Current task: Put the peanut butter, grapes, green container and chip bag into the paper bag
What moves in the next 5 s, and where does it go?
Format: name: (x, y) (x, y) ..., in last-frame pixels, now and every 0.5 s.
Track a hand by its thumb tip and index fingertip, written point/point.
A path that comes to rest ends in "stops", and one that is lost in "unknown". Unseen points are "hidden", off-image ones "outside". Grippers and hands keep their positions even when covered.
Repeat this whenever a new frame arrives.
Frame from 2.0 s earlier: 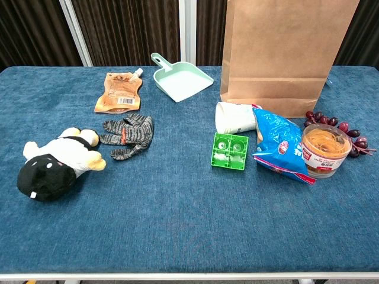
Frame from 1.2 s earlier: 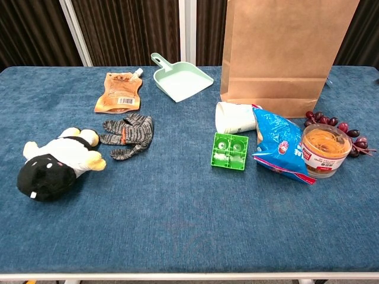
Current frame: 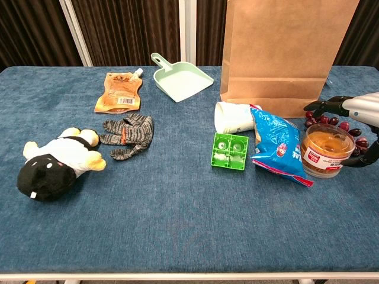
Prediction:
clear jar with red and white label: (327, 151) (325, 150) (331, 89) hidden hidden hidden hidden hidden hidden (301, 1) (306, 2)
blue chip bag: (278, 147) (278, 147) (269, 146) stops
five-fingered robot hand: (341, 163)/(304, 109) (333, 166)/(298, 116) (348, 103)/(311, 54) outside outside outside outside outside outside (316, 3)/(285, 0) (322, 5)/(288, 0)

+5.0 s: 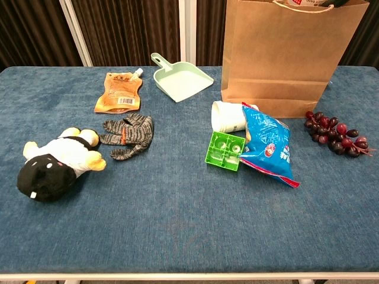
bunch of purple grapes: (336, 135) (336, 135) (336, 135) (336, 135) (335, 135) (333, 134) (352, 50) hidden hidden hidden hidden
five-fingered robot hand: (322, 5)/(288, 0) outside outside outside (359, 152)/(324, 112) (349, 141)/(324, 123) (362, 47)/(349, 27) outside outside outside outside

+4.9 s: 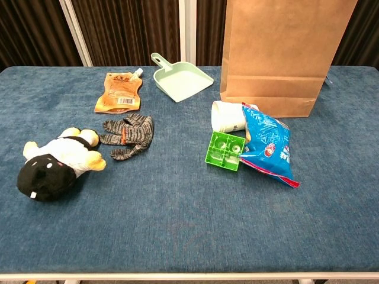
blue chip bag: (267, 146) (267, 146) (267, 146) (267, 146) (267, 146) (267, 146) (267, 146) (267, 146) (267, 149) (267, 154) (271, 152)
five-fingered robot hand: outside outside outside outside outside outside (319, 112)/(275, 68) (279, 136)/(230, 91) (238, 162)/(185, 116) (241, 174)/(190, 133) (227, 169)/(191, 144)

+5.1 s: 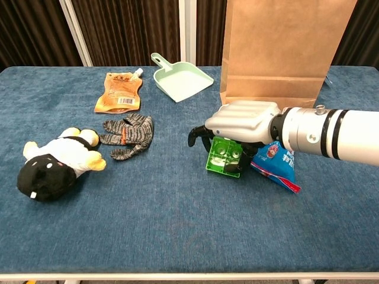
green plastic container: (226, 156) (229, 156) (228, 155) (217, 141) (220, 82) (256, 1) hidden hidden hidden (300, 1) hidden
five-fingered robot hand: (225, 169)/(191, 145) (240, 171)/(193, 132) (241, 172)/(195, 133) (226, 161)/(194, 134) (210, 144)/(178, 114) outside outside outside outside (310, 5)/(284, 0) (314, 9)/(284, 0)

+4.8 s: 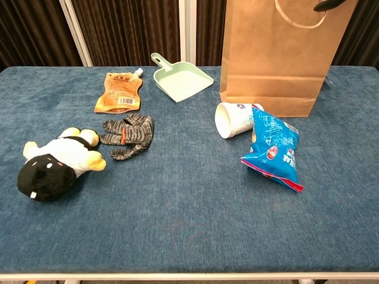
blue chip bag: (273, 149) (273, 149) (273, 149) (273, 149) (272, 149) (268, 154) (263, 151) (278, 110) (318, 35) hidden hidden
five-fingered robot hand: (314, 9)/(284, 0) outside (373, 68)/(330, 24) (336, 125)/(293, 77) (305, 150)/(267, 104) (287, 153)/(255, 108) (275, 145)/(256, 109) (291, 102)/(273, 67) outside outside outside

